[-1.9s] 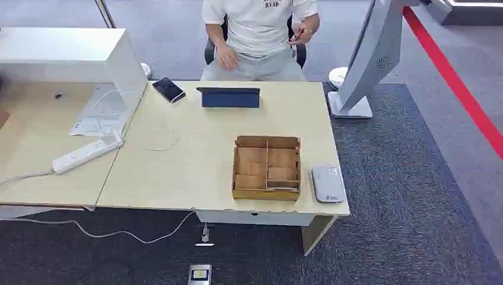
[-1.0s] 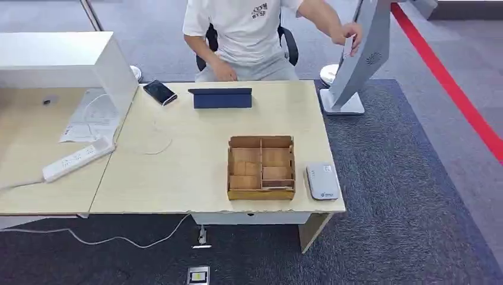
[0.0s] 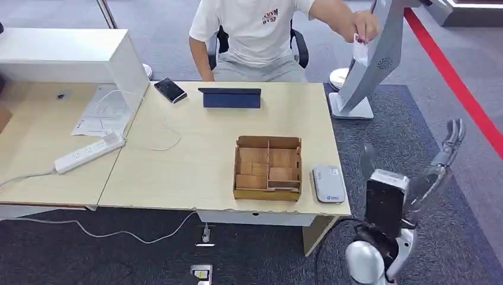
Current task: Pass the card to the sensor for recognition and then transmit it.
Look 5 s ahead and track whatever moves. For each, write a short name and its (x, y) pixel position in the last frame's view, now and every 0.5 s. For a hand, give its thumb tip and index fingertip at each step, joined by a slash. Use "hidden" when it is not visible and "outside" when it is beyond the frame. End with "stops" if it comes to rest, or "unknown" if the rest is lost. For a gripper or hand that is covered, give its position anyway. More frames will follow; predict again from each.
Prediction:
white ID card: (360, 50) (367, 72) (347, 87) (352, 111) (357, 112) (358, 113) (345, 135) (336, 168) (331, 175) (326, 182) (323, 187)
right robot hand: (367, 145)/(451, 121) (355, 122)/(394, 76) (343, 119)/(378, 72) (343, 120)/(383, 72) (351, 119)/(372, 92) (354, 119)/(361, 106) (342, 142)/(347, 129) (333, 173)/(336, 162) (328, 182)/(330, 172) (323, 190)/(323, 181) (319, 196)/(319, 189)
human hand on the left: outside outside outside outside outside outside (219, 82)/(215, 87) (238, 73)/(236, 80) stops
human hand on the right: (354, 39)/(362, 40) (359, 60)/(367, 62) (340, 74)/(347, 78) (341, 94)/(352, 98) (347, 102)/(356, 102) (314, 90)/(301, 95) (266, 64)/(267, 71) (266, 67)/(267, 75) (265, 68)/(266, 76) stops

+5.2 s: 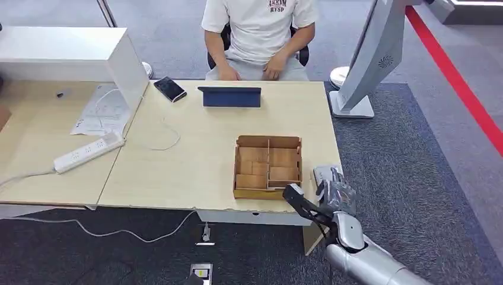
white ID card: (321, 189) (325, 182) (322, 158) (320, 133) (314, 123) (306, 117) (300, 112) (302, 108) (300, 105) (298, 104) (295, 105)
right robot hand: (318, 198)/(318, 191) (321, 188)/(322, 178) (321, 164)/(320, 153) (321, 140)/(318, 128) (314, 130)/(311, 118) (307, 124)/(303, 111) (301, 119)/(298, 107) (303, 120)/(300, 109) (313, 134)/(317, 99) (312, 158)/(317, 108) (298, 200)/(293, 147)
human hand on the left: (240, 76)/(236, 83) (240, 76)/(237, 83) (214, 81)/(202, 88) (187, 85)/(168, 94) (183, 85)/(161, 94) (184, 84)/(161, 93) (184, 83)/(160, 92) (182, 82)/(161, 90) (185, 80)/(159, 85) (187, 76)/(160, 79) (190, 68)/(165, 73)
human hand on the right: (264, 69)/(264, 78) (264, 69)/(264, 78) (282, 87)/(285, 98) (300, 104)/(306, 119) (300, 108)/(306, 121) (295, 108)/(301, 120) (293, 107)/(298, 116) (298, 100)/(304, 106) (300, 97)/(306, 102) (300, 94)/(306, 98) (298, 94)/(303, 96)

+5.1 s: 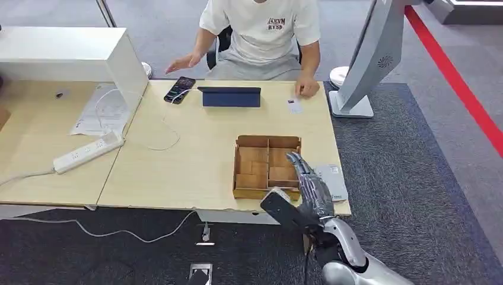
right robot hand: (295, 209)/(288, 154) (289, 210)/(291, 159) (289, 207)/(295, 163) (288, 204)/(293, 161) (287, 201)/(290, 159) (289, 200)/(293, 161) (292, 197)/(292, 179) (292, 196)/(293, 175) (291, 195)/(296, 164) (289, 194)/(298, 153) (281, 198)/(285, 154)
human hand on the left: (190, 66)/(167, 72) (208, 65)/(193, 71) (226, 66)/(222, 72) (224, 69)/(221, 75) (223, 72)/(220, 77) (224, 72)/(222, 78) stops

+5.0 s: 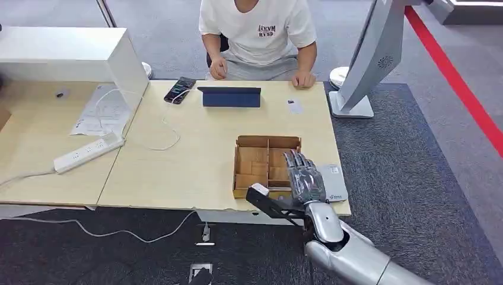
gold card: (284, 188) (284, 188) (284, 188) (284, 188) (284, 187) (285, 184) (286, 180) (289, 174) (294, 157) (298, 128) (297, 91)
right robot hand: (281, 198)/(285, 154) (268, 207)/(269, 164) (281, 201)/(284, 155) (282, 200)/(284, 157) (283, 199)/(285, 160) (285, 194)/(285, 167) (287, 189)/(286, 175) (291, 182)/(290, 169) (298, 164)/(295, 151) (301, 135)/(299, 122) (301, 97)/(299, 83)
human hand on the right: (296, 84)/(301, 87) (296, 84)/(301, 87) (296, 84)/(301, 87) (296, 84)/(301, 87) (296, 84)/(301, 87) (296, 84)/(301, 87) (296, 84)/(301, 87) (296, 85)/(301, 87) (291, 85)/(297, 93) (284, 86)/(291, 102) (283, 85)/(289, 104)

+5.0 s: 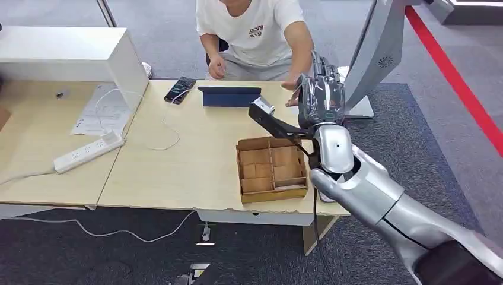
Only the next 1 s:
gold card: (297, 91) (280, 75) (263, 59)
right robot hand: (301, 97)/(299, 83) (303, 103)/(307, 71) (304, 109)/(315, 60)
human hand on the right: (283, 85)/(289, 104) (277, 72)/(279, 84) (271, 58)/(269, 64)

